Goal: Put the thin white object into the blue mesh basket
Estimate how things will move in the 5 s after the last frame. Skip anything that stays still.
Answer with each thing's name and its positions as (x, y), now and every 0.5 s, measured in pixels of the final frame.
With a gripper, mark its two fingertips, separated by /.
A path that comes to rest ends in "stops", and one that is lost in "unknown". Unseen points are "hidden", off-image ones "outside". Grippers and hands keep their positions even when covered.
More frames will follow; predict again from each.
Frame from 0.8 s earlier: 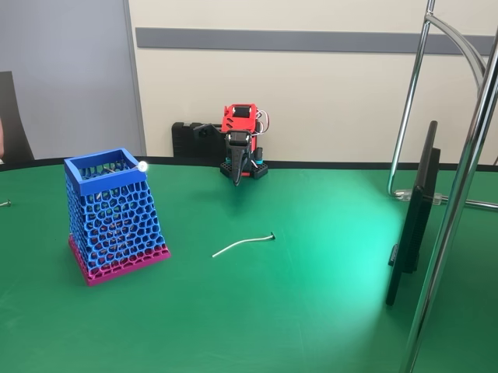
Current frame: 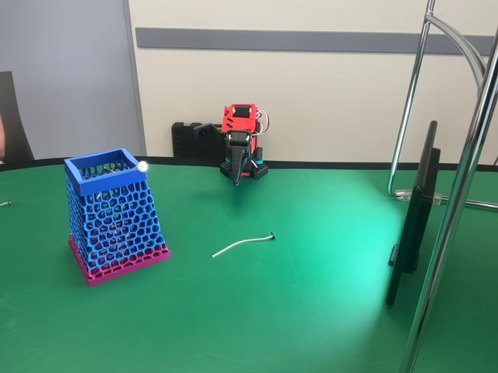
black robot gripper: (237, 185)/(237, 183) (237, 185)/(237, 183) (238, 189)/(238, 186) (242, 188)/(241, 185) (243, 192)/(241, 190) (244, 206)/(243, 203) (253, 224)/(248, 217) (266, 236)/(256, 227) (271, 240)/(262, 231) (268, 239)/(264, 235) (266, 235)/(263, 233)

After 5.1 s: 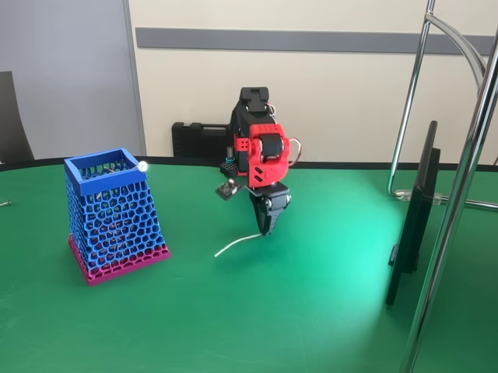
thin white wick with metal tab: (242, 241) (204, 173) (159, 157) (125, 149) (115, 165) (114, 169) stops
black robot gripper: (265, 235)/(263, 232) (238, 180)/(236, 178) (177, 146)/(177, 149) (128, 123)/(130, 130) (105, 99)/(111, 108) (136, 103)/(141, 112) (177, 131)/(179, 136) (217, 163)/(217, 163) (236, 180)/(236, 178) (239, 185)/(239, 183) (239, 185)/(239, 183)

